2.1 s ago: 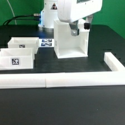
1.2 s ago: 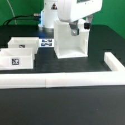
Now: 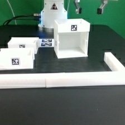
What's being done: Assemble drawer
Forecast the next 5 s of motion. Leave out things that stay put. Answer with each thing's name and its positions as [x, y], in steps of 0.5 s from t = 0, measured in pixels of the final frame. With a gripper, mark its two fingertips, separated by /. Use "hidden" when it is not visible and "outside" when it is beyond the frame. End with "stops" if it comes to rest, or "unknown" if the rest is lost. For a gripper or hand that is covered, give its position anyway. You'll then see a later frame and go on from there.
white drawer housing: [71, 38] [71, 38] [71, 38] [71, 38] [72, 38] [74, 38] [75, 39] [76, 42] [74, 50] [77, 53] [75, 50]
gripper: [81, 14]/[98, 14] [80, 15]/[97, 15] [78, 20]/[93, 19] [78, 23]/[95, 21] [80, 25]/[91, 25] [85, 25]/[86, 25] [85, 25]/[86, 25] [88, 28]/[89, 28] [87, 35]/[88, 35] [91, 36]/[92, 36] [93, 36]/[94, 36]

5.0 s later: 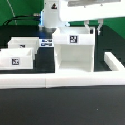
white drawer housing: [75, 50] [78, 48] [83, 47] [89, 45] [90, 46] [95, 50] [101, 54] stops
gripper: [93, 36]/[94, 36] [98, 36]/[99, 36] [101, 34]/[102, 34] [101, 36]/[102, 36] [103, 37]/[103, 37] [108, 41]/[108, 41] [116, 46]/[117, 46] [116, 45]/[119, 46] [113, 43]/[123, 47] [110, 34]/outside [106, 27]/outside

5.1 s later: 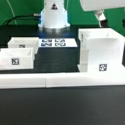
gripper: [106, 27]/outside [96, 28]/[120, 25] [84, 26]/[109, 23] [74, 25]/[99, 21] [45, 25]/[68, 21] [41, 25]/[64, 21] [30, 34]/[51, 31] [26, 40]/[46, 37] [24, 46]/[44, 43] [23, 56]/[42, 54] [22, 59]/[42, 58]

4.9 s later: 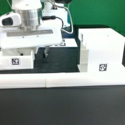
white drawer with knob: [16, 59] [16, 59] [17, 59] [23, 57] [35, 53] [39, 54] [46, 58] [51, 59] [56, 61] [58, 62] [60, 64]
gripper: [23, 59]/[42, 57] [26, 59]/[38, 58] [31, 58]/[33, 58] [35, 58]/[36, 57] [51, 53]/[52, 52] [51, 53]/[52, 53] [52, 55]/[53, 55] [50, 56]/[51, 55] [49, 56]/[49, 55] [51, 58]/[51, 58] [51, 59]/[51, 59]

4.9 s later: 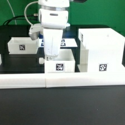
white drawer with knob: [59, 63] [61, 64] [63, 64] [64, 65] [66, 65] [70, 65] [71, 66] [71, 66] [73, 66] [73, 66] [75, 66]
gripper: [50, 59]/[50, 59] [52, 60]/[52, 59] [52, 60]/[52, 59] [57, 61]/[57, 61] [58, 61]/[58, 61] [61, 61]/[61, 61] [63, 62]/[63, 61] [63, 62]/[63, 61] [64, 62]/[64, 61] stops

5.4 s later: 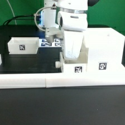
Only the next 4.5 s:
white drawer with knob: [76, 66] [75, 67] [75, 67] [75, 67] [75, 67] [75, 67] [80, 66] [91, 66] [95, 66] [96, 66]
gripper: [65, 63]/[65, 62] [66, 64]/[64, 60] [66, 54]/[64, 48] [53, 50]/[52, 44] [41, 55]/[40, 48] [42, 61]/[40, 53] [55, 65]/[54, 56] [66, 65]/[64, 56] [72, 64]/[70, 55] [69, 64]/[69, 55]

